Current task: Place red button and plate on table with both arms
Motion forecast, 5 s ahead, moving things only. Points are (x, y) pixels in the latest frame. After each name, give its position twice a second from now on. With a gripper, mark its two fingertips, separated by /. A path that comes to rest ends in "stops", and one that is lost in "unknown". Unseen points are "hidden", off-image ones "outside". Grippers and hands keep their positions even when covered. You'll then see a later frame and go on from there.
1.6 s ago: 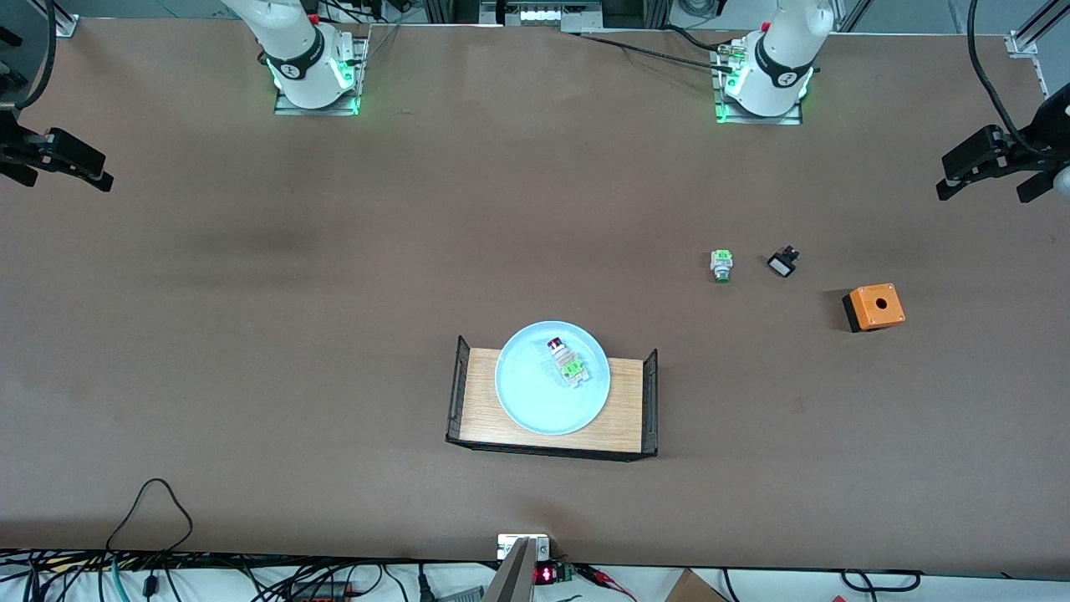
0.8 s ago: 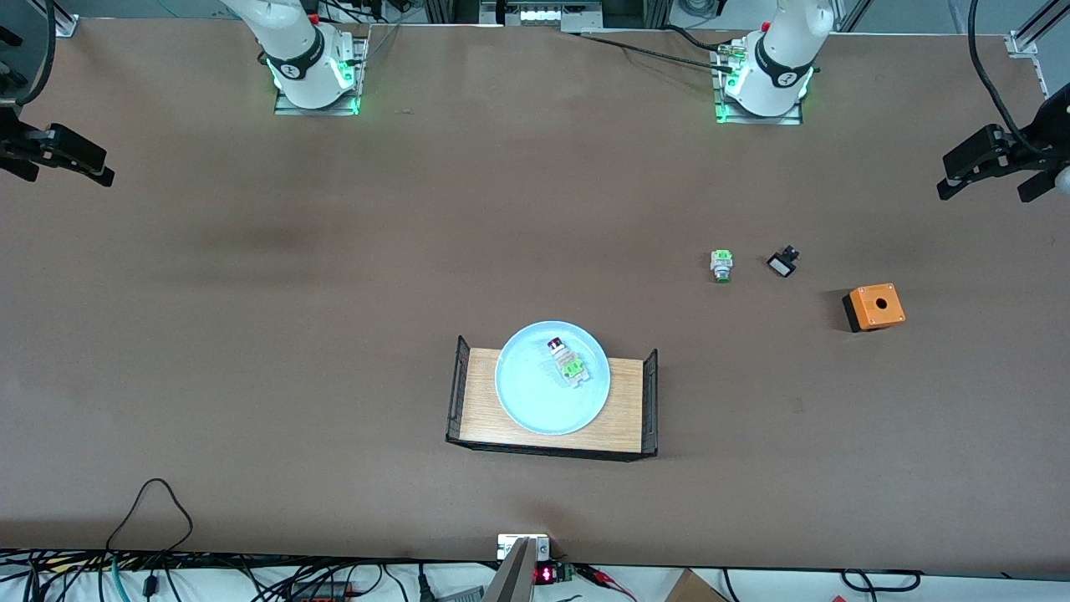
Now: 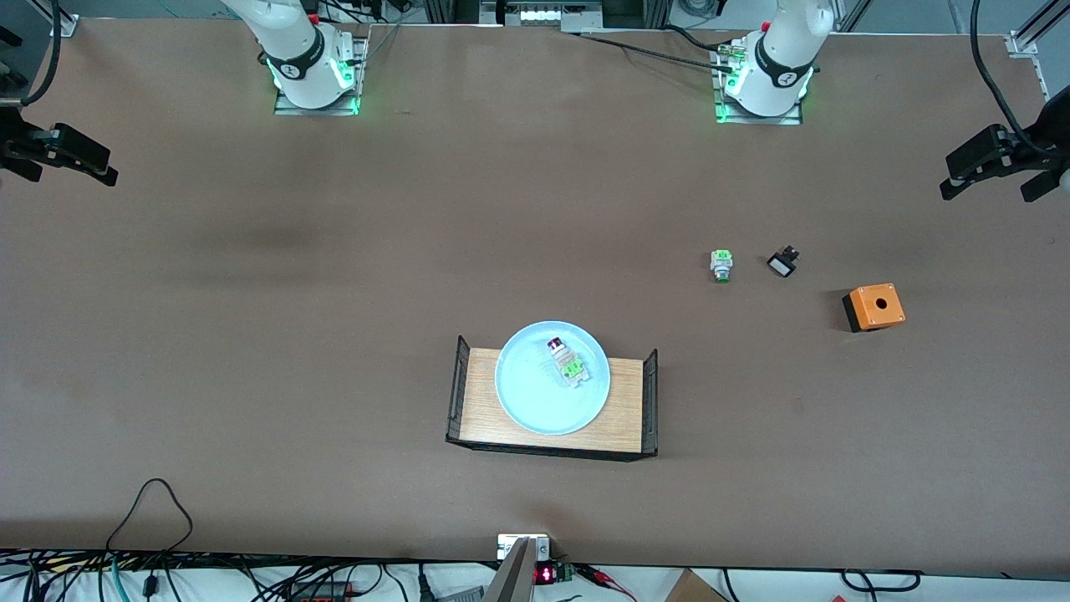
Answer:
robot's left gripper: (945, 194)/(1021, 196) (940, 193)/(1015, 195) (839, 208)/(905, 206) (743, 229)/(803, 215) (657, 267)/(711, 245) (594, 317)/(645, 291) (568, 343)/(617, 319) (547, 360)/(594, 337) (548, 371)/(594, 348) (548, 371)/(586, 351) (553, 371)/(580, 356)

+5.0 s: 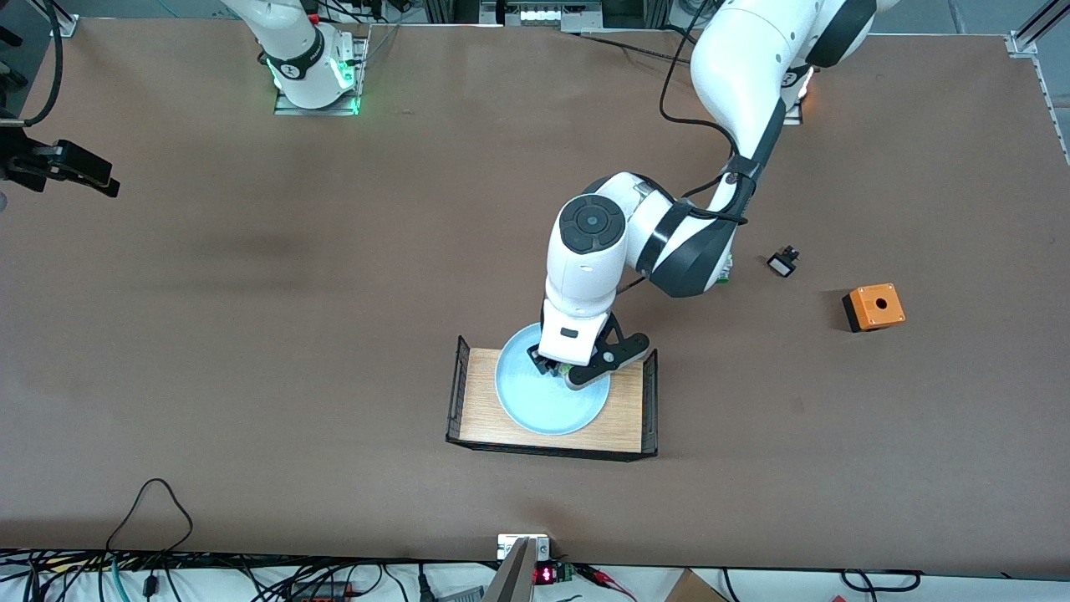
red button with white and green body: (568, 361) (573, 352) (577, 344) (595, 336) (638, 332) (713, 341) (749, 374) (772, 399) (782, 405) (790, 400) (788, 397)
robot's left gripper: (553, 371)/(580, 357) (557, 370)/(577, 360) (564, 364)/(584, 352) (580, 342)/(601, 329) (628, 335)/(651, 323) (699, 354)/(722, 345) (752, 381)/(774, 373) (759, 401)/(780, 395) (771, 410)/(791, 405) (784, 403)/(804, 400) (781, 399)/(801, 397)
robot's right gripper: (45, 185)/(113, 191) (47, 187)/(115, 192) (46, 188)/(114, 193) (46, 188)/(114, 193) (84, 185)/(143, 199) (193, 177)/(250, 195) (272, 179)/(326, 198) (344, 194)/(389, 221) (404, 221)/(442, 257) (463, 252)/(493, 292) (490, 282)/(515, 324)

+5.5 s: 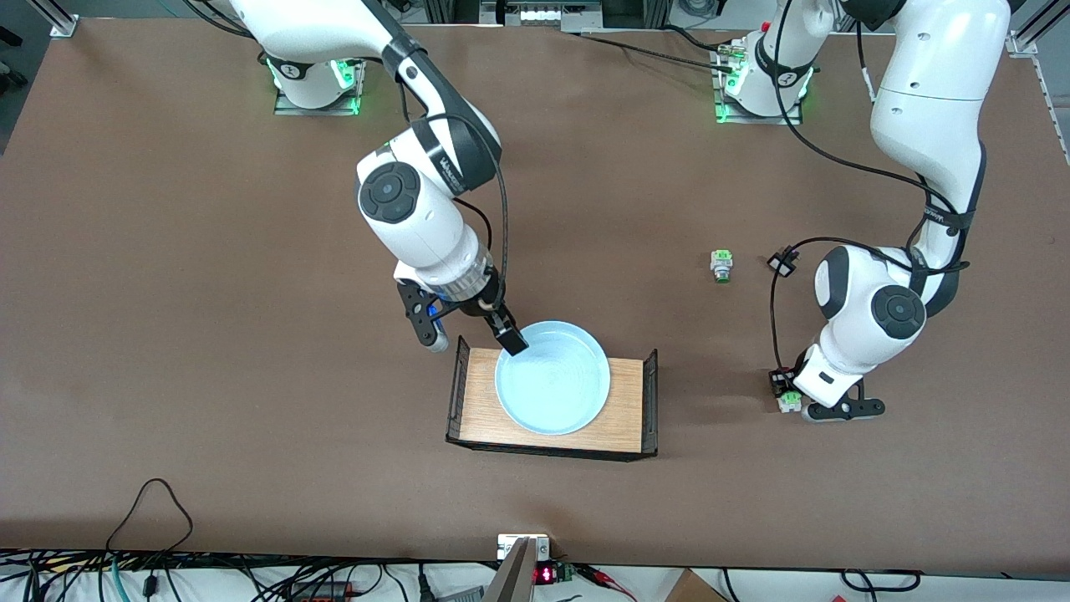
light blue plate: (553, 378) (553, 378) (553, 378) (553, 378) (547, 383) (556, 385) (520, 359) (403, 340) (333, 319) (301, 297) (269, 276)
robot's left gripper: (778, 394)/(798, 393) (771, 396)/(808, 393) (783, 398)/(829, 394) (811, 387)/(859, 381) (860, 352)/(915, 347) (906, 316)/(968, 312) (949, 279)/(1019, 275) (972, 223)/(1048, 220) (952, 191)/(1025, 189) (933, 187)/(1004, 186) (922, 187)/(993, 187)
robot's right gripper: (499, 307)/(521, 348) (501, 314)/(522, 354) (505, 319)/(525, 357) (516, 333)/(523, 345) (521, 338)/(522, 340) (532, 337)/(532, 338) (493, 305)/(494, 306) (370, 285)/(371, 286) (265, 280)/(266, 280) (226, 271)/(227, 271) (211, 258)/(212, 258)

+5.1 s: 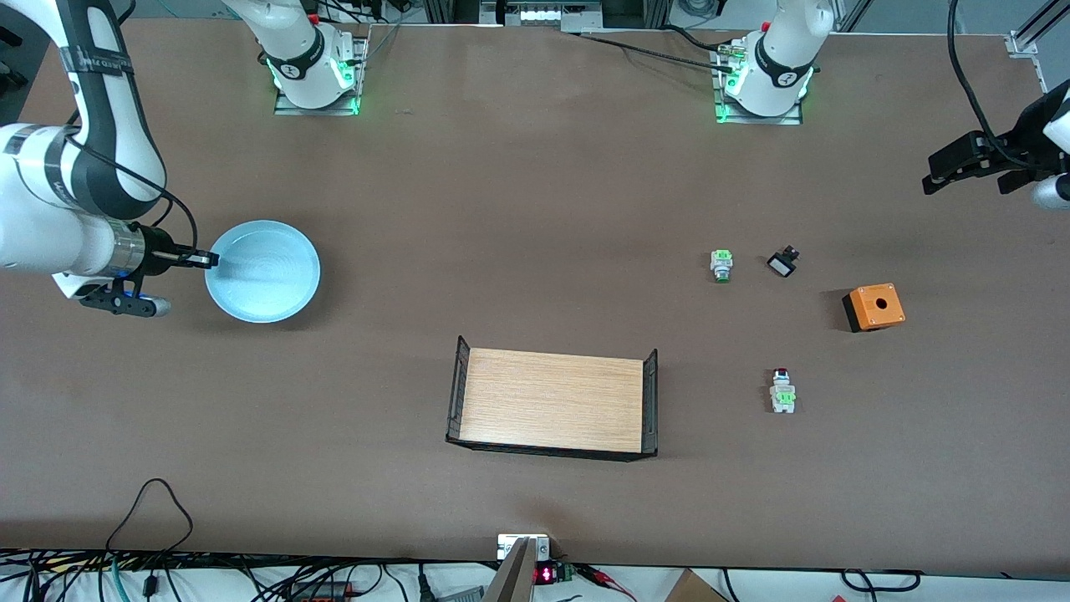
robot's right gripper: (212, 259)/(213, 259) (225, 260)/(226, 260) (235, 260)/(236, 260) (213, 257)/(239, 257) (202, 261)/(244, 264) (217, 260)/(261, 265) (153, 253)/(206, 258) (105, 244)/(164, 252) (70, 227)/(131, 238) (71, 218)/(131, 226) (68, 205)/(129, 212)

